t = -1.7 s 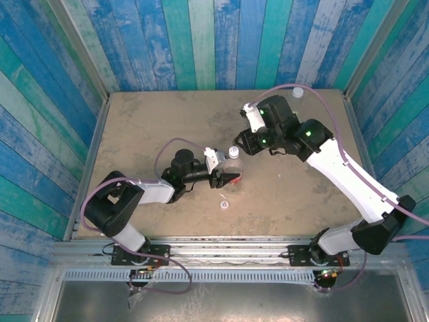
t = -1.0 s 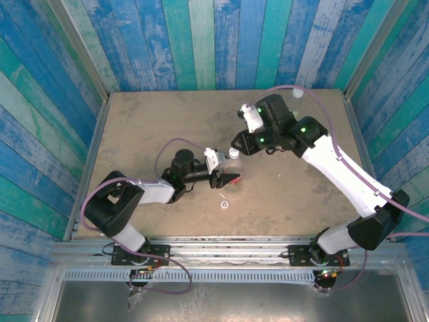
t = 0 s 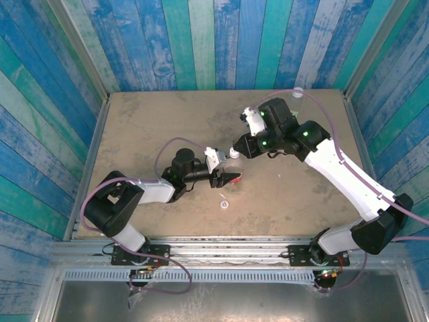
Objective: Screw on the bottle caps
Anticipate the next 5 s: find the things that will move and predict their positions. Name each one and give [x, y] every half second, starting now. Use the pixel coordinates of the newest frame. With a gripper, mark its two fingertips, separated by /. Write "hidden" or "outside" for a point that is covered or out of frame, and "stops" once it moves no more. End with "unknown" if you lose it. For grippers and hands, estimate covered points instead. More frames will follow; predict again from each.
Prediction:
robot's right gripper: [234, 148]/[237, 147] [238, 154]/[241, 153] [238, 154]/[242, 153] [236, 150]/[241, 149] [236, 145]/[240, 144] [233, 143]/[238, 142] [232, 142]/[238, 140] [235, 145]/[242, 143] [233, 144]/[239, 142] [230, 143]/[241, 138] [230, 161]/[240, 146]

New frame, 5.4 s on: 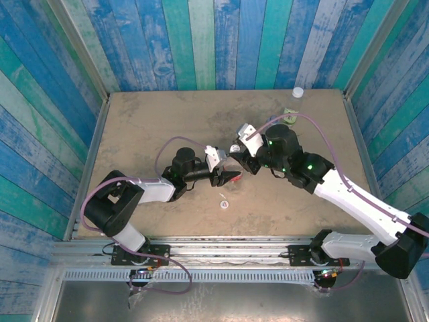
robot's right gripper: [230, 154]/[238, 143] [232, 151]/[236, 145] [231, 149]/[236, 143] [233, 148]/[238, 143] [232, 148]/[237, 143] [233, 148]/[238, 143] [232, 149]/[239, 144] [231, 151]/[243, 141] [237, 141]/[250, 134] [235, 144]/[246, 138] [237, 144]/[244, 140]

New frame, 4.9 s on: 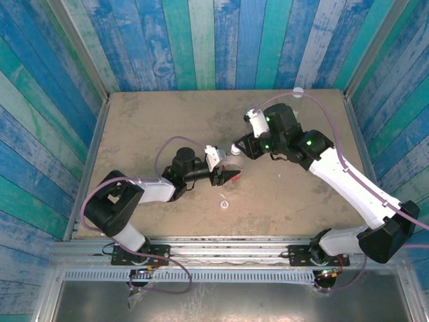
robot's right gripper: [236, 144]/[244, 139] [236, 145]/[245, 141] [234, 145]/[238, 142] [237, 146]/[240, 145] [237, 147]/[245, 145] [233, 144]/[238, 142] [239, 152]/[244, 151] [232, 145]/[237, 143] [237, 156]/[241, 154] [237, 145]/[244, 142] [238, 148]/[240, 147]

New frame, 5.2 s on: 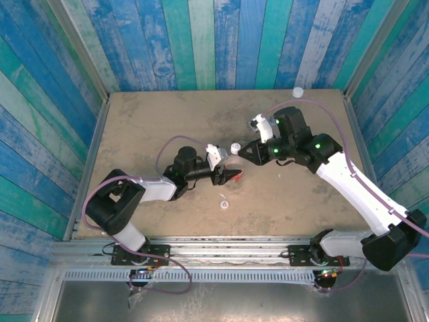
white bottle cap: [235, 148] [235, 149] [235, 149] [235, 148] [235, 147] [235, 147] [236, 149] [236, 150] [237, 151] [239, 156] [240, 157]
robot's left gripper: [235, 158]/[240, 171] [235, 157]/[240, 171] [235, 157]/[240, 170] [235, 156]/[240, 170] [235, 156]/[240, 170] [234, 156]/[240, 170] [235, 156]/[240, 170] [235, 157]/[241, 171] [237, 159]/[242, 173] [241, 165]/[242, 180] [241, 166]/[242, 181]
robot's right gripper: [239, 153]/[242, 152] [232, 144]/[236, 142] [234, 159]/[237, 158] [235, 146]/[242, 143] [234, 148]/[237, 147] [237, 149]/[244, 147] [234, 143]/[237, 142] [237, 154]/[239, 153] [242, 156]/[250, 143] [239, 162]/[241, 146] [237, 161]/[237, 154]

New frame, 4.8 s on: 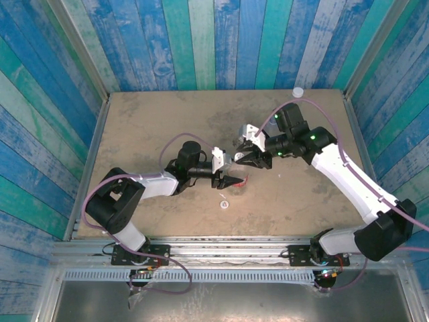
clear bottle with red label: [238, 175] [238, 171] [237, 154] [241, 162] [244, 171] [246, 178] [244, 164] [239, 151] [238, 157] [238, 162] [239, 166]
white bottle cap: [239, 157] [241, 153] [244, 138] [244, 146] [244, 156] [242, 163] [244, 149] [247, 135] [244, 142] [243, 146] [243, 149]
robot's left gripper: [241, 166]/[242, 181] [240, 162]/[243, 176] [238, 147]/[246, 159] [233, 146]/[241, 158] [250, 161]/[247, 178] [250, 173]/[243, 190] [247, 148]/[250, 164] [237, 138]/[246, 151] [240, 146]/[243, 162] [245, 162]/[242, 177] [247, 153]/[244, 176]
robot's right gripper: [237, 162]/[238, 151] [237, 157]/[239, 150] [240, 140]/[247, 137] [240, 142]/[256, 135] [241, 168]/[245, 149] [236, 172]/[236, 162] [238, 146]/[243, 139] [240, 129]/[248, 128] [245, 134]/[257, 121] [237, 158]/[238, 150] [236, 154]/[237, 147]

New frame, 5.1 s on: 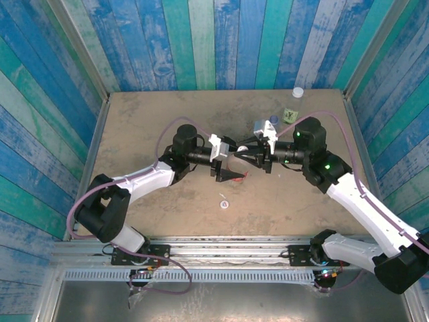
clear bottle with red label: [239, 167] [237, 162] [238, 152] [228, 144] [229, 161] [229, 160] [228, 154] [241, 154] [262, 160] [288, 158] [308, 152]
white bottle cap: [243, 150] [244, 148] [248, 138] [238, 129] [236, 147] [235, 146] [235, 139] [247, 138] [268, 142] [295, 138] [318, 129]
robot's left gripper: [247, 152]/[244, 175] [247, 152]/[244, 176] [245, 144]/[247, 159] [235, 138]/[242, 151] [239, 157]/[238, 172] [239, 162]/[236, 177] [238, 153]/[238, 169] [229, 135]/[238, 148] [233, 143]/[242, 165] [232, 134]/[242, 156] [241, 129]/[255, 144]
robot's right gripper: [235, 153]/[237, 146] [237, 151]/[239, 144] [239, 138]/[244, 132] [234, 134]/[247, 130] [228, 154]/[235, 138] [225, 158]/[230, 144] [227, 148]/[230, 141] [227, 128]/[234, 126] [239, 134]/[247, 132] [304, 133]/[312, 133] [313, 111]/[321, 112]

